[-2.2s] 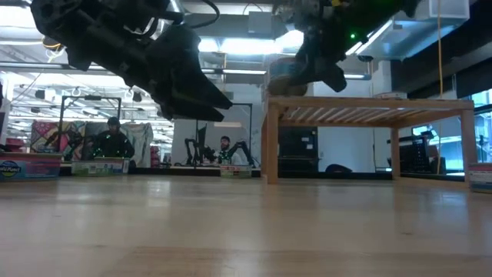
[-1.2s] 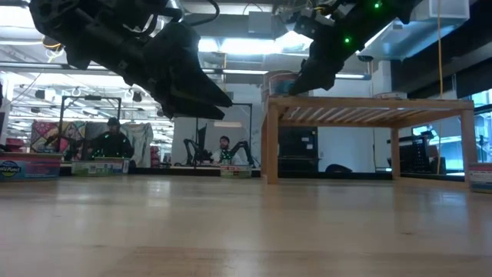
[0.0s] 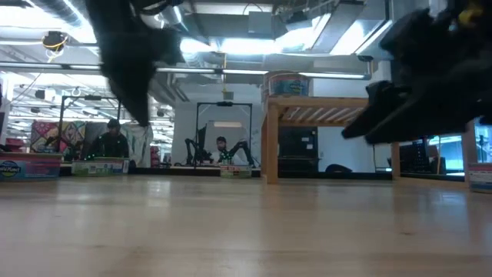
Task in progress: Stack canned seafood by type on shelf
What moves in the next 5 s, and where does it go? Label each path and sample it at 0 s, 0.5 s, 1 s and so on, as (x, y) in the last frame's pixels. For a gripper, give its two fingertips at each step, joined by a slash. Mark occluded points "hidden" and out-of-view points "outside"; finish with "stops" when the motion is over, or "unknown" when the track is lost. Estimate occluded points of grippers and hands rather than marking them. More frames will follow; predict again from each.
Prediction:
blue and pink round can: (27, 167) (27, 167) (27, 167) (35, 161) (38, 156) (32, 156) (12, 163) (3, 165) (6, 160) stops
robot's left gripper: (141, 126)/(145, 125) (58, 127)/(67, 139) (40, 133)/(43, 145) (50, 145)/(45, 155) (73, 155)/(65, 160) (62, 150)/(53, 155) (23, 120)/(11, 126) (16, 135)/(1, 141) (27, 153)/(7, 157) (19, 149)/outside outside
robot's right gripper: (365, 141)/(344, 135) (352, 184)/(337, 168) (348, 177)/(333, 163) (348, 177)/(333, 163) (348, 177)/(333, 163) (348, 177)/(333, 163) (347, 176)/(333, 162) (347, 175)/(332, 161) (345, 169)/(330, 157) stops

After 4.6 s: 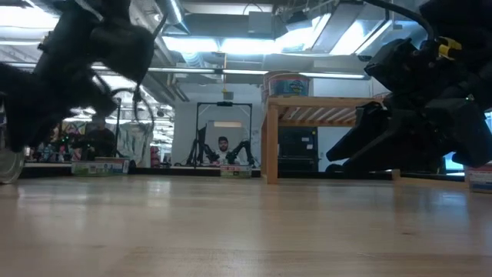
blue and pink round can: (2, 156) (3, 161) (4, 167) (8, 169) (64, 170) (162, 173) (213, 175) (251, 176) (265, 176) (263, 172) (261, 166)
robot's left gripper: (30, 145)/(12, 149) outside outside (4, 151)/outside (69, 160)/(53, 163) (152, 167)/(150, 169) (230, 165)/(234, 166) (263, 144)/(272, 133) (262, 149)/(264, 150) (252, 164)/(255, 162) (243, 170)/(249, 165)
robot's right gripper: (346, 169)/(330, 158) (347, 170)/(331, 158) (346, 167)/(330, 157) (346, 168)/(330, 157) (347, 169)/(330, 158) (345, 167)/(329, 155) (338, 152)/(323, 144) (310, 121)/(295, 120) (315, 138)/(294, 126) (304, 161)/(283, 131) (297, 169)/(277, 138)

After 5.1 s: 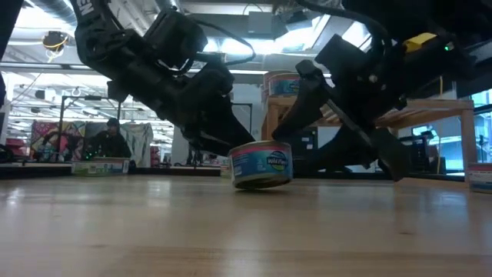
blue and pink round can: (261, 165) (263, 163) (262, 161) (290, 77) (304, 35) (297, 54) (293, 63) (292, 61) (290, 65) stops
robot's left gripper: (245, 169)/(252, 162) (248, 165)/(256, 156) (248, 162)/(257, 152) (224, 138)/(230, 128) (208, 146)/(217, 142) (208, 146)/(217, 141) (208, 146)/(217, 141) (208, 146)/(217, 141) (208, 146)/(217, 141) (208, 145)/(217, 141) (238, 103)/(246, 89)
robot's right gripper: (295, 169)/(276, 138) (280, 183)/(266, 150) (271, 177)/(262, 155) (307, 97)/(296, 78) (308, 33)/(308, 20) (295, 58)/(295, 46) (291, 71)/(293, 56) (287, 69)/(292, 56) (282, 59)/(290, 52) (287, 25)/(292, 27) (369, 91)/(337, 99)

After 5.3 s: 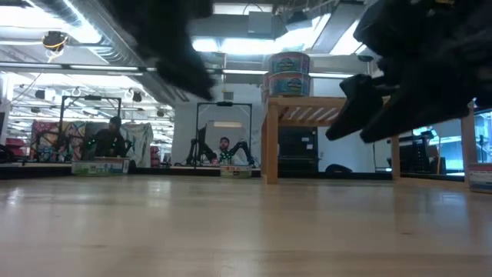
blue and pink round can: hidden hidden hidden hidden hidden (180, 176) (238, 177) (249, 175) (260, 173) (266, 165) (268, 162)
robot's left gripper: (211, 99)/(210, 86) outside outside outside (40, 166)/(31, 165) (202, 178)/(201, 178) (238, 140)/(237, 138) (245, 158)/(240, 158) (253, 177)/(252, 178) (256, 176)/(261, 169) (258, 174)/(264, 165)
robot's right gripper: (361, 138)/(330, 135) (342, 134)/(317, 128) (342, 130)/(315, 126) (352, 140)/(322, 134) (389, 150)/(355, 143) (393, 145)/(360, 139) (391, 139)/(357, 135) (345, 91)/(315, 97) (297, 136)/(278, 117) (299, 170)/(280, 135) (285, 183)/(271, 150)

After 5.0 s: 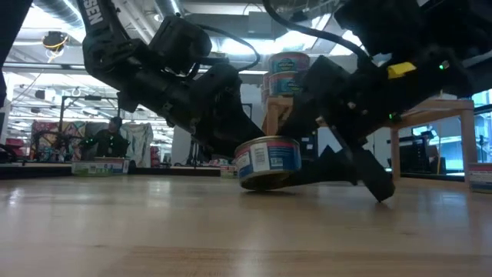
blue and pink round can: (268, 162) (278, 158) (320, 76) (344, 41) (335, 71) (325, 87) (322, 93) (320, 95) hidden hidden hidden
robot's left gripper: (258, 174)/(264, 165) (259, 142)/(264, 130) (226, 143)/(231, 137) stops
robot's right gripper: (285, 183)/(271, 150) (295, 169)/(284, 145) (345, 57)/(334, 42) (354, 40)/(355, 27) (334, 78)/(335, 67) (325, 98)/(325, 88) (322, 103)/(324, 95) (319, 107)/(324, 96) (319, 98)/(325, 90) (316, 100)/(322, 91) (324, 87)/(333, 79)

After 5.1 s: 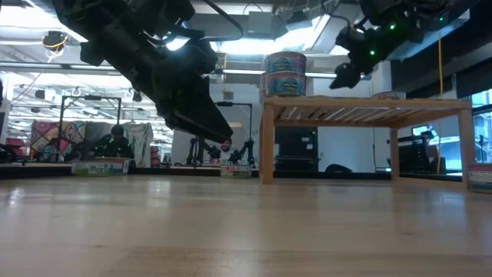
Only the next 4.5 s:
flat green tin: (93, 168) (93, 168) (93, 168) (93, 168) (93, 168) (93, 168) (100, 169) (124, 171) (165, 175) (203, 178)
robot's left gripper: (225, 140)/(230, 135) (225, 140)/(231, 135) (223, 139)/(228, 134) (184, 126)/(189, 125) (124, 143)/(133, 149) (104, 146)/(109, 152) (98, 162)/(99, 163) (123, 164)/(123, 164) (171, 163)/(171, 163) (220, 175)/(220, 175)
robot's right gripper: (330, 87)/(339, 78) (328, 106)/(336, 94) (331, 79)/(339, 69) (375, 74)/(356, 82) (365, 116)/(350, 116) stops

